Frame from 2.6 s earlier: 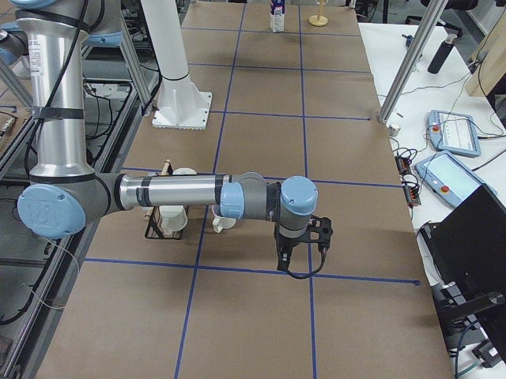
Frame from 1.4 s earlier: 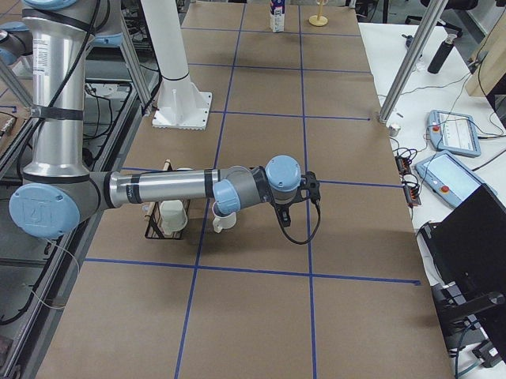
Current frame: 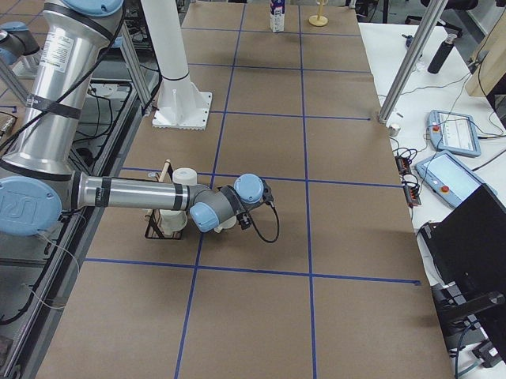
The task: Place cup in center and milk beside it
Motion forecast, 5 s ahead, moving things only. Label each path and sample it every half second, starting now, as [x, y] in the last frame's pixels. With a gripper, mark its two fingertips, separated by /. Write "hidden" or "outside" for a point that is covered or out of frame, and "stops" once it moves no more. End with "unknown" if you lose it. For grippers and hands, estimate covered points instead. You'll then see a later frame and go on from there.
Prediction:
white mug: [224, 218] [224, 218] hidden hidden [310, 128] [307, 119] [304, 110] [301, 106] [300, 109] stops
left gripper: [248, 227]/[243, 229] [244, 229]/[238, 230] [258, 222]/[253, 223] [280, 199]/[275, 200] [321, 139]/[313, 138] [317, 124]/[311, 123] [310, 113]/[306, 113] [307, 109]/[305, 111] [308, 114]/[307, 116] [312, 121]/[311, 123] [315, 125]/[314, 128]

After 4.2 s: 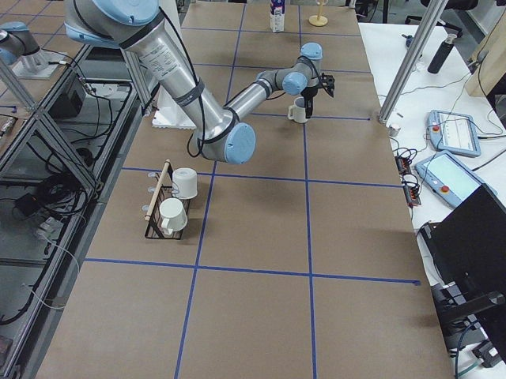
blue and white milk carton: [277, 15] [277, 15] [277, 15] [277, 15] [277, 15] [277, 15] [279, 15] [284, 14] [288, 14] [296, 29] [305, 47]
left gripper: [309, 116]/[308, 118] [315, 124]/[313, 126] [315, 126]/[314, 128] [315, 128]/[313, 130] [315, 129]/[313, 131] [315, 130]/[312, 132] [314, 131]/[312, 133] [314, 132]/[312, 134] [313, 133]/[312, 136] [313, 137]/[311, 139] [313, 141]/[310, 143]

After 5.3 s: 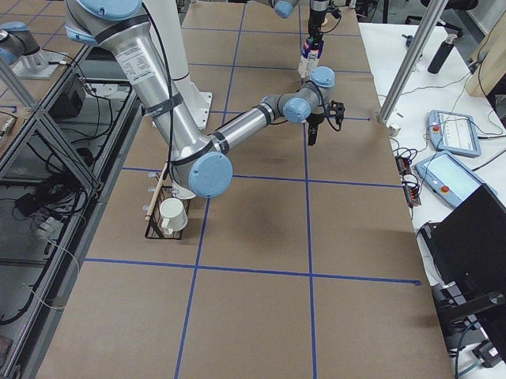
blue and white milk carton: [310, 58] [307, 70] [304, 81] [303, 86] stops
left gripper: [312, 144]/[310, 145] [312, 144]/[310, 145] [312, 144]/[310, 145] [312, 144]/[310, 146] [315, 151]/[313, 153] [322, 166]/[318, 167] [321, 189]/[317, 190] [313, 220]/[309, 220] [306, 250]/[301, 250] [298, 264]/[293, 263] [290, 265]/[284, 264]
right gripper: [312, 42]/[315, 44] [309, 53]/[312, 56] [306, 64]/[310, 67] [305, 69]/[308, 72] [306, 63]/[309, 66] [310, 49]/[311, 52] outside outside outside outside outside

